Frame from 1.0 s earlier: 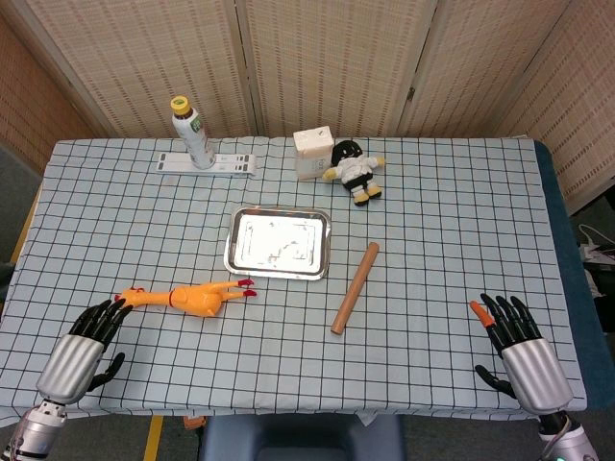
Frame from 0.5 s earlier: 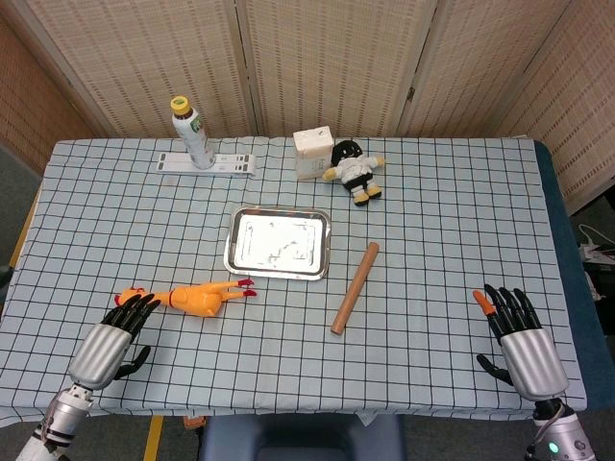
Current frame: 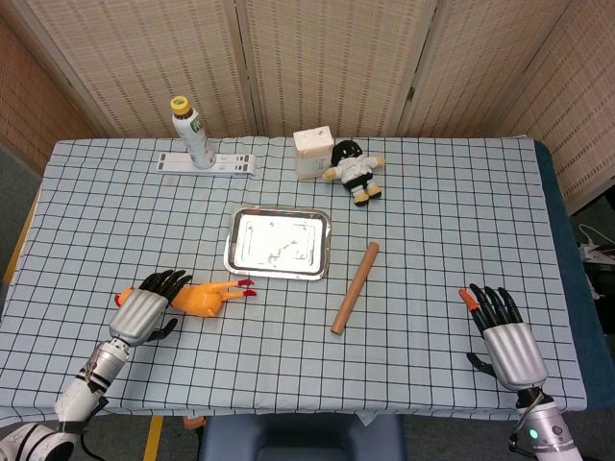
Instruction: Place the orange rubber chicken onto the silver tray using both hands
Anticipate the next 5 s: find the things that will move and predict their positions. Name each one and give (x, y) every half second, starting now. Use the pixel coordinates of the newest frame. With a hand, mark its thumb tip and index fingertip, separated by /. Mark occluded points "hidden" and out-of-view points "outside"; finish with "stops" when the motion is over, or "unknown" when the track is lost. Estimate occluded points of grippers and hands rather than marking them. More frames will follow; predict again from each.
orange rubber chicken: (190, 299) (190, 300) (200, 299) (227, 303) (243, 306) (250, 308) stops
left robot hand: (176, 320)/(191, 278) (177, 314)/(188, 284) (188, 309)/(198, 286) (215, 312)/(227, 290) (230, 315)/(242, 292) (237, 316)/(250, 294) stops
right robot hand: (469, 354)/(460, 291) (469, 355)/(461, 292) (449, 359)/(436, 296) (373, 358)/(347, 293) (311, 351)/(282, 287) (282, 337)/(258, 279) (275, 332)/(259, 288) (275, 329)/(261, 290) (284, 328)/(261, 270) (282, 332)/(259, 283) (277, 326)/(263, 289)

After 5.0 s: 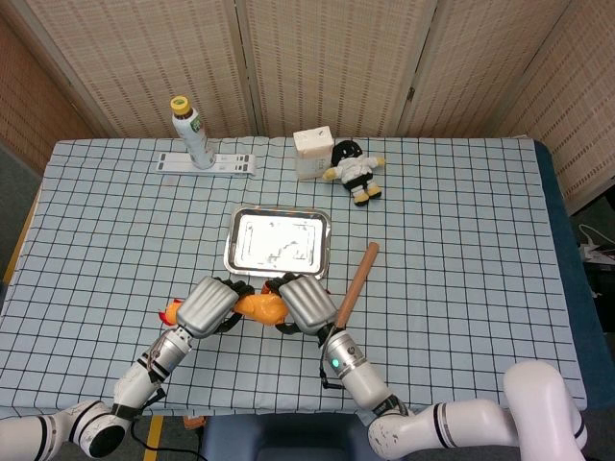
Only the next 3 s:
orange rubber chicken: (251, 307) (250, 296) (259, 263) (270, 246) (275, 247) stops
left robot hand: (240, 314)/(253, 291) (238, 303)/(250, 280) (246, 271)/(257, 248) (257, 253)/(269, 224) (231, 272)/(244, 231) (153, 323)/(158, 276) (107, 353)/(107, 303)
right robot hand: (277, 326)/(263, 289) (300, 313)/(275, 255) (355, 288)/(340, 224) (380, 278)/(367, 215) (403, 293)/(393, 230) (453, 335)/(447, 273) (483, 360)/(480, 299)

